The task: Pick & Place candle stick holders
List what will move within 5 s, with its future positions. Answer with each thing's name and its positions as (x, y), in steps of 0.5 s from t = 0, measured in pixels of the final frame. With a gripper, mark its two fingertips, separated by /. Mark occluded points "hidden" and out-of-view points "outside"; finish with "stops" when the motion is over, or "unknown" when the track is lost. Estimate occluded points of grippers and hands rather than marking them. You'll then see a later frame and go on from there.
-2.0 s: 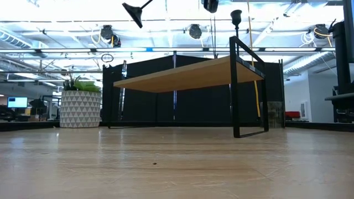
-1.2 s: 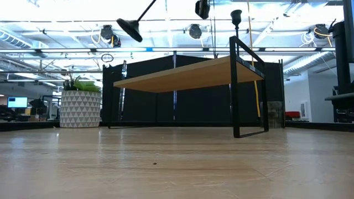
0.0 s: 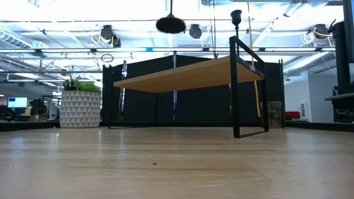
tall black candlestick holder: (171, 8) (196, 8) (204, 13) (195, 10) (209, 17) (221, 22) (221, 25) (222, 28) stops
robot's left gripper: outside outside outside outside outside outside (241, 11)/(245, 7) (241, 15)/(246, 11) (240, 19)/(246, 14) (235, 17)/(244, 10) (226, 8)/outside

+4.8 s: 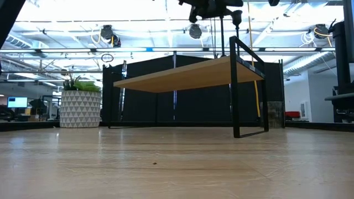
robot's left gripper: (232, 12)/(241, 4) outside outside (161, 21)/(169, 16) (133, 21)/(139, 12) (103, 20)/(105, 9) (95, 22)/(96, 12) (95, 23)/(96, 12) (95, 23)/(96, 12) (95, 23)/(96, 12) (88, 32)/(88, 21)

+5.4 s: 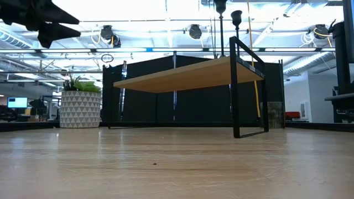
shorter black candlestick holder: hidden hidden hidden hidden hidden (306, 58) (210, 4) hidden hidden (197, 10) (206, 30)
robot's left gripper: (81, 33)/(79, 22) (74, 30)/(69, 18) (68, 24)/(58, 9) (68, 23)/(58, 7) (69, 18)/outside (72, 25)/(64, 6) (76, 32)/(69, 14) (77, 32)/(71, 14) (78, 29)/(71, 11) stops
robot's right gripper: outside outside outside outside outside (326, 4)/(327, 6) outside outside outside outside (223, 15)/(223, 15)

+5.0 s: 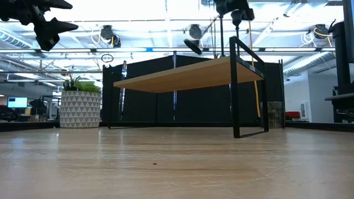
shorter black candlestick holder: (206, 30) (211, 37) (215, 43) (215, 42) (215, 43) (216, 46) (217, 47) (216, 46) (216, 45) (215, 45) (213, 44)
robot's right gripper: (223, 15)/(223, 15) (226, 24)/(226, 25) (226, 32)/(226, 32) (226, 30)/(227, 31) (225, 33)/(225, 34) (224, 37)/(225, 37) (224, 36)/(225, 38) (223, 34)/(224, 36) (222, 31)/(223, 33) (220, 31)/(220, 33) (217, 30)/(217, 32)

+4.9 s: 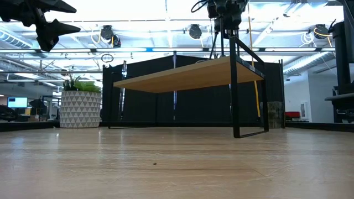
shorter black candlestick holder: (213, 44) (212, 43) (212, 43) (210, 43) (213, 43) (215, 43) (215, 43) (216, 43) (211, 41) (206, 41) (207, 41)
robot's right gripper: (217, 30)/(217, 33) (218, 28)/(218, 29) (217, 27)/(218, 27) (217, 26)/(217, 26) (221, 24)/(221, 24) (222, 22)/(222, 22) (222, 24)/(222, 24) (223, 23)/(223, 24) (222, 21)/(222, 24) (219, 20)/(220, 22) outside

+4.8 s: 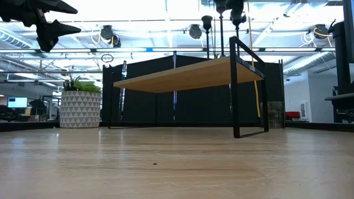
mottled gray-brown cup: (273, 114) (273, 114) (273, 114) (273, 114) (273, 114) (273, 114) (273, 114) (273, 114) (273, 114) (274, 114) (279, 110)
robot's right gripper: (222, 8)/(222, 11) outside (270, 7)/(270, 7) (269, 46)/(269, 46) (264, 66)/(267, 66) (266, 81)/(276, 82) (270, 86)/(281, 88) (272, 94)/(282, 95) (281, 111)/(293, 112) (287, 113)/(289, 113) (292, 110)/(292, 110)

